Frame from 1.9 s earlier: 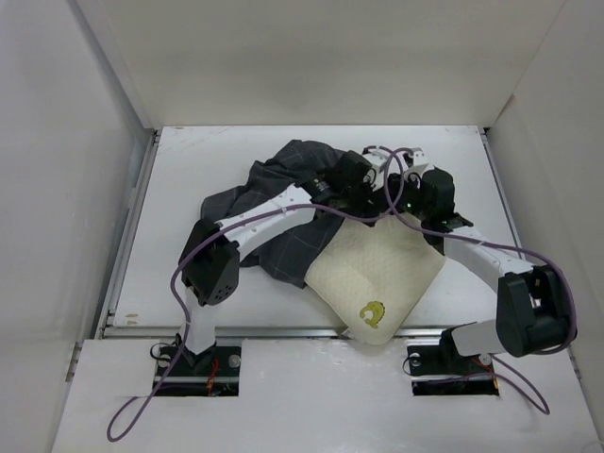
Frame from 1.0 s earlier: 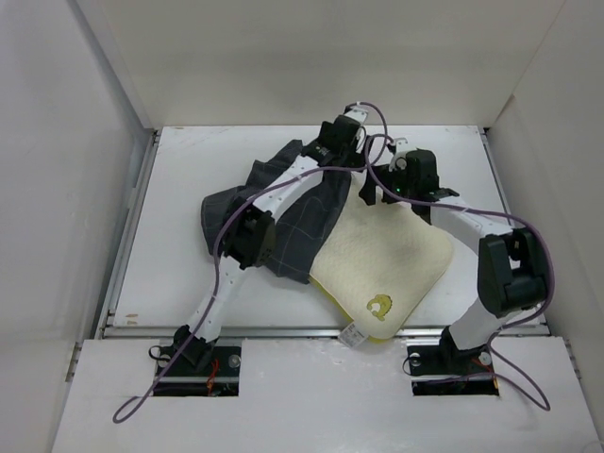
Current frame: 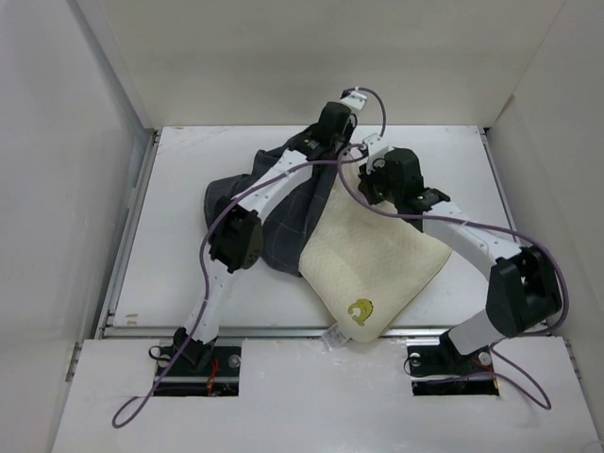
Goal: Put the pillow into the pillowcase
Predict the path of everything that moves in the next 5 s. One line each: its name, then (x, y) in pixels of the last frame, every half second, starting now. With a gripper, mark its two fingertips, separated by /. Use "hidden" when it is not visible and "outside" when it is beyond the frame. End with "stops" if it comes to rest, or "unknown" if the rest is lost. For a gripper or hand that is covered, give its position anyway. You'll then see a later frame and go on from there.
cream pillow with yellow trim: (357, 246) (362, 241) (373, 238) (373, 238) (370, 238) (370, 238) (370, 239) (366, 242) (356, 250) (355, 247) (363, 238)
dark checked pillowcase: (277, 202) (286, 196) (298, 186) (298, 186) (295, 188) (296, 188) (298, 186) (298, 191) (284, 196) (295, 186) (295, 181)
robot's left gripper: (339, 138)/(341, 139) (352, 136)/(353, 138) (356, 137)/(364, 144) (329, 122)/(361, 139) (339, 128)/(344, 130) (350, 136)/(352, 137) (379, 168)/(380, 170) (392, 170)/(393, 171) (380, 157)/(381, 158) (369, 172)/(390, 187) (321, 177)/(354, 187)
robot's right gripper: (361, 185)/(361, 185) (367, 175)/(368, 175) (373, 171)/(373, 171) (371, 172)/(372, 172) (365, 175)/(366, 174) (360, 171)/(360, 171) (374, 177)/(374, 177) (380, 171)/(380, 171) (358, 184)/(358, 184) (372, 179)/(372, 179) (373, 162)/(399, 166)

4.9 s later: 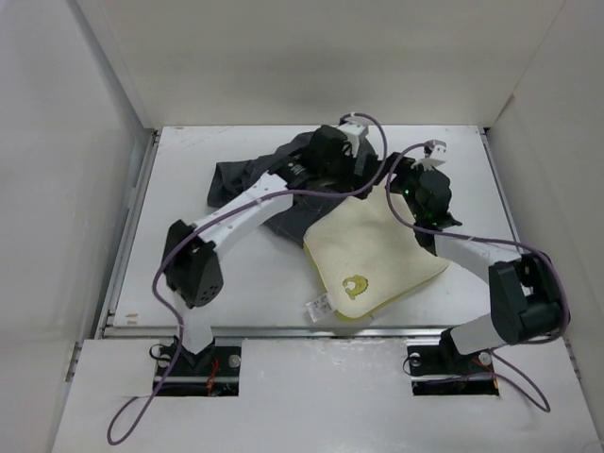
cream pillow with yellow trim: (363, 238) (363, 238) (360, 230) (357, 216) (352, 205) (344, 200) (328, 197) (333, 205) (339, 208) (307, 215) (251, 224)
dark checked pillowcase: (294, 181) (296, 180) (295, 175) (288, 164) (284, 157) (281, 154) (266, 159) (268, 160) (269, 160) (263, 160) (245, 160)
robot's left gripper: (340, 175)/(371, 188) (268, 228)/(302, 225) (261, 242)/(294, 236) (279, 229)/(310, 225) (298, 203)/(326, 198) (316, 186)/(318, 186) (316, 224)/(318, 224) (290, 253)/(320, 260) (271, 220)/(305, 221) (289, 203)/(323, 204) (270, 216)/(305, 213)
robot's right gripper: (370, 160)/(395, 165) (316, 222)/(342, 207) (321, 230)/(321, 230) (336, 184)/(337, 183) (333, 174)/(334, 174) (328, 163)/(328, 163) (322, 145)/(323, 145) (290, 176)/(317, 164) (340, 167)/(367, 162) (319, 218)/(341, 213) (365, 176)/(390, 179)

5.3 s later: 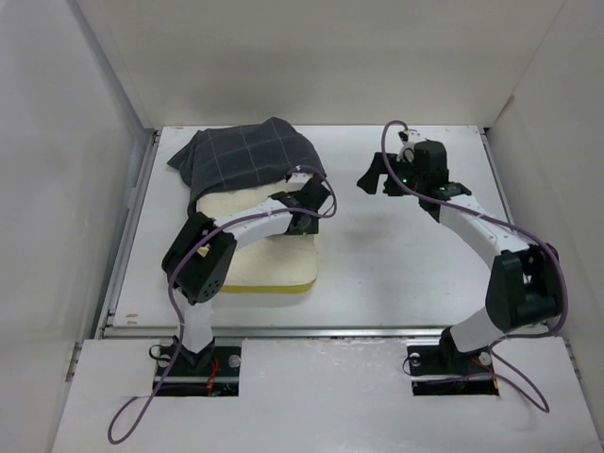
cream pillow with yellow trim: (253, 220) (252, 218) (250, 215) (274, 194) (332, 178) (340, 191) (340, 189) (343, 191) (316, 172) (297, 180) (312, 196)
dark checked pillowcase: (245, 160) (243, 159) (241, 157) (283, 163) (402, 196) (408, 217) (408, 219) (412, 221) (368, 205) (357, 190) (377, 189)
robot's left gripper: (276, 228)/(303, 228) (277, 212)/(280, 212) (273, 208)/(276, 208) (291, 156)/(294, 156) (321, 183)/(323, 183) (296, 189)/(331, 185) (277, 177)/(307, 173) (309, 181)/(311, 181) (307, 170)/(308, 171) (278, 187)/(280, 187) (296, 225)/(298, 225)
robot's right gripper: (358, 183)/(382, 184) (319, 191)/(342, 182) (315, 149)/(315, 149) (321, 182)/(321, 182) (327, 207)/(327, 207) (341, 211)/(358, 202) (363, 180)/(388, 181) (372, 186)/(372, 186) (319, 159)/(319, 159) (310, 147)/(310, 147) (297, 189)/(314, 180)

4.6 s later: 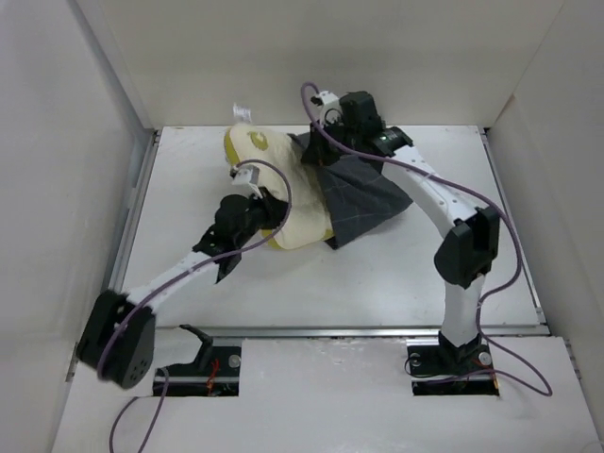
cream pillow with yellow trim: (294, 185) (317, 200) (329, 196) (336, 181) (357, 155) (374, 132) (373, 127) (387, 110) (338, 130) (278, 152) (278, 159)
dark checked pillowcase: (359, 187) (382, 190) (395, 189) (400, 185) (404, 190) (403, 195) (397, 197) (339, 178) (302, 188) (293, 196) (297, 196)
robot's left gripper: (287, 203)/(289, 203) (297, 223)/(298, 223) (246, 225)/(273, 212) (216, 237)/(240, 217) (282, 218)/(309, 208) (332, 184)/(353, 179) (359, 185)/(362, 185) (356, 120)/(357, 120) (315, 169)/(317, 169) (284, 200)/(285, 199) (282, 191)/(283, 191)
robot's right gripper: (301, 159)/(301, 159) (303, 192)/(328, 178) (282, 220)/(304, 200) (300, 201)/(300, 200) (376, 91)/(377, 91) (369, 99)/(370, 99) (370, 96)/(371, 95) (413, 73)/(414, 72) (337, 108)/(338, 108) (253, 178)/(266, 148) (348, 118)/(384, 92)

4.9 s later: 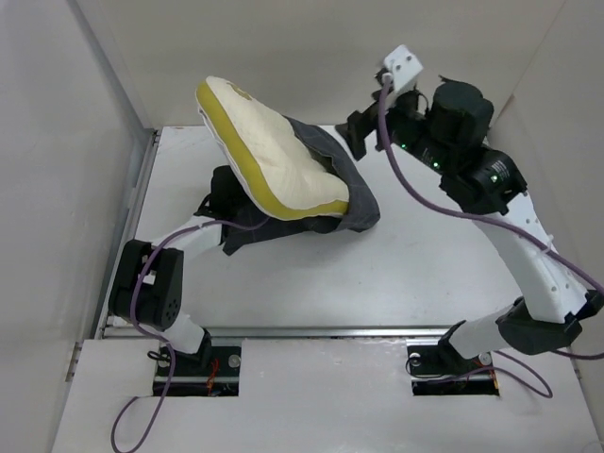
cream pillow with yellow trim: (278, 159) (275, 160) (279, 151) (289, 136) (302, 148) (333, 196) (344, 223) (346, 222) (355, 206) (366, 207) (368, 208)
dark checked pillowcase: (297, 196) (297, 198) (293, 198) (268, 199) (239, 205) (230, 197) (234, 201) (241, 193) (272, 179) (286, 182) (295, 182)
robot's left gripper: (283, 192)/(283, 191) (280, 194)/(281, 194) (278, 196)/(279, 195) (279, 122)/(280, 121) (280, 166)/(281, 166) (306, 167)/(307, 167) (313, 175)/(314, 175) (320, 180)/(321, 180) (369, 202)/(370, 202) (355, 202)/(382, 209) (288, 225)/(322, 223)
robot's right gripper: (336, 123)/(370, 94) (328, 154)/(355, 136) (336, 154)/(336, 154) (361, 104)/(365, 102) (299, 157)/(304, 153) (391, 156)/(432, 145) (339, 234)/(362, 218) (327, 208)/(327, 208) (344, 185)/(344, 185) (358, 191)/(359, 191) (364, 171)/(377, 175)

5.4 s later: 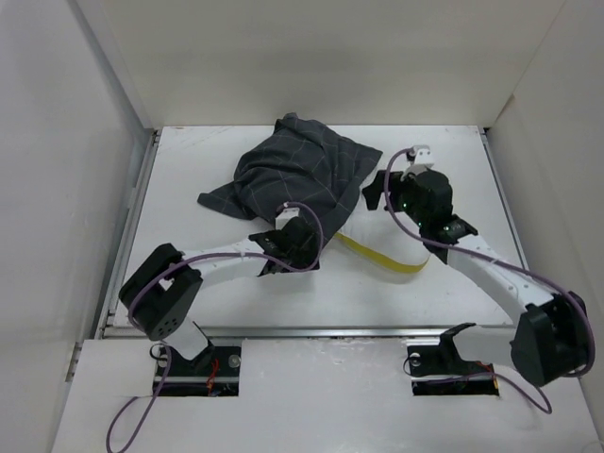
cream pillow with yellow trim: (368, 208) (365, 201) (356, 188) (343, 194) (342, 202) (344, 201) (344, 201) (343, 200) (335, 201) (317, 196) (302, 189)
dark checked pillowcase: (295, 182) (288, 173) (278, 186) (271, 204) (272, 214) (274, 217) (274, 217) (272, 217) (265, 210) (259, 182) (264, 153)
robot's left gripper: (280, 264)/(313, 262) (302, 238)/(303, 237) (346, 224)/(347, 224) (378, 233)/(379, 234) (359, 226)/(390, 243) (307, 146)/(342, 146) (304, 154)/(329, 155) (316, 152)/(318, 152) (345, 139)/(346, 140) (379, 140)/(380, 140) (356, 155)/(387, 167)
robot's right gripper: (364, 188)/(393, 186) (354, 229)/(374, 221) (363, 175)/(363, 175) (353, 187)/(353, 187) (369, 176)/(391, 191) (385, 155)/(414, 163) (370, 176)/(397, 179) (376, 173)/(377, 173) (365, 180)/(365, 180) (333, 190)/(333, 190) (343, 190)/(357, 187)

